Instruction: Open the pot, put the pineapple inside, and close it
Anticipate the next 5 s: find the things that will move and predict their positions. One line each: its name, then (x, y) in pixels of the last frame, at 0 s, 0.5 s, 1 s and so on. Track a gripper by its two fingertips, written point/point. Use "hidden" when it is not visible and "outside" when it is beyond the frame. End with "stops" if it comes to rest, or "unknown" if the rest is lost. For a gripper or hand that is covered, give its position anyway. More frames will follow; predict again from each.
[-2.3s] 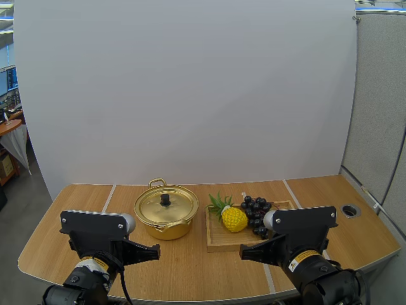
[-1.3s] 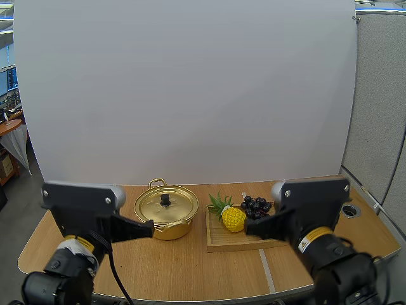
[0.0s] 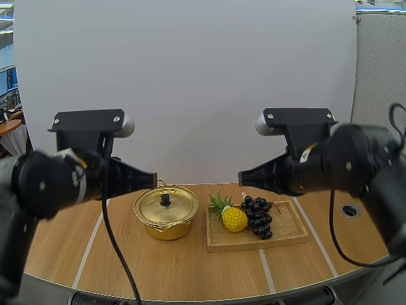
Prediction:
gold pot lid with black knob: (166, 205) (166, 205) (166, 205) (166, 205) (166, 205) (166, 205) (165, 204) (161, 150) (154, 61) (132, 1) hidden
robot's left gripper: (125, 169)/(126, 169) (117, 174)/(150, 175) (144, 172)/(170, 182) (158, 188)/(179, 197) (158, 186)/(178, 195) (158, 191)/(178, 199) (164, 195)/(172, 198) (161, 162)/(169, 166) (148, 55)/(158, 59) outside outside
robot's right gripper: (273, 179)/(273, 179) (257, 187)/(280, 185) (249, 188)/(284, 184) (249, 187)/(284, 183) (249, 187)/(284, 183) (249, 187)/(284, 183) (249, 187)/(284, 183) (249, 187)/(284, 183) (249, 188)/(284, 183) (240, 188)/(269, 177) (228, 204)/(252, 195)

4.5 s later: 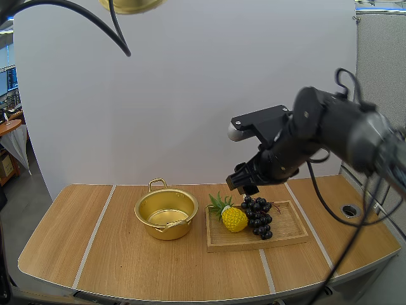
yellow toy pineapple: (230, 215) (230, 215) (230, 215) (230, 215) (230, 215) (228, 212) (213, 195) (199, 178) (188, 181) (179, 195) (170, 210)
robot's right gripper: (240, 188)/(269, 177) (228, 204)/(252, 195) (227, 212)/(249, 203) (222, 215)/(243, 205) (223, 221)/(244, 211) (223, 228)/(243, 218) (223, 218)/(243, 209) (205, 188)/(225, 177) (158, 195)/(179, 184) (158, 216)/(178, 206) (162, 223)/(182, 212)

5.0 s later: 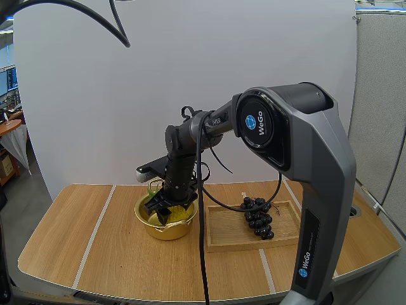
gold pot lid with black knob: hidden hidden hidden hidden hidden hidden hidden (146, 36) (154, 115) (161, 169) (165, 189)
robot's left gripper: outside outside outside outside outside outside outside (136, 4)/(148, 7) (150, 97)/(159, 102) (161, 157)/(168, 162) (164, 174)/(170, 179)
robot's right gripper: (162, 223)/(182, 212) (161, 224)/(182, 213) (159, 207)/(182, 195) (165, 166)/(192, 152) (208, 162)/(209, 161) (230, 150)/(230, 149) (233, 152)/(233, 152) (241, 150)/(241, 150) (241, 150)/(241, 150) (244, 149)/(244, 149) (245, 149)/(245, 149)

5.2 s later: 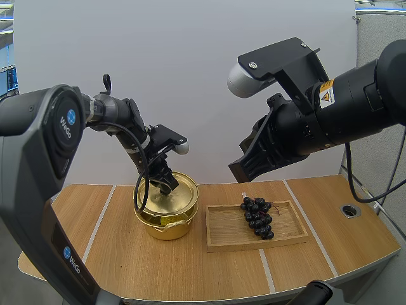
gold pot lid with black knob: (166, 194) (166, 201) (167, 204) stops
robot's left gripper: (165, 181)/(171, 185) (166, 189)/(172, 194) (166, 191)/(172, 196) (167, 194)/(172, 198) (163, 174)/(179, 187) (152, 102)/(173, 121) (132, 69)/(163, 92) (141, 91)/(142, 92) (126, 122)/(126, 122) (103, 109)/(103, 109) (104, 147)/(104, 147)
robot's right gripper: (246, 149)/(246, 149) (246, 149)/(246, 149) (246, 149)/(246, 149) (246, 149)/(246, 149) (246, 149)/(246, 149) (246, 149)/(246, 149) (246, 149)/(246, 149) (247, 148)/(247, 148) (296, 127)/(296, 127) (325, 114)/(325, 114) (287, 166)/(287, 166)

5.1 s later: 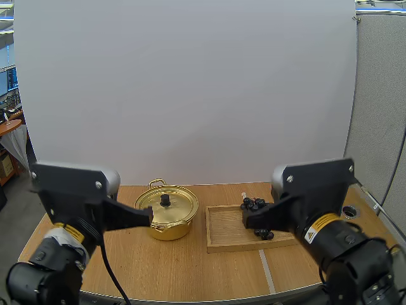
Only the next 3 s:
robot's left gripper: (108, 157)/(109, 157) (116, 185)/(116, 185) (125, 218)/(125, 218) (126, 225)/(126, 225) (126, 225)/(126, 225) (122, 225)/(122, 225) (122, 225)/(122, 225)
robot's right gripper: (282, 173)/(282, 173) (289, 212)/(289, 212) (283, 235)/(283, 235) stops

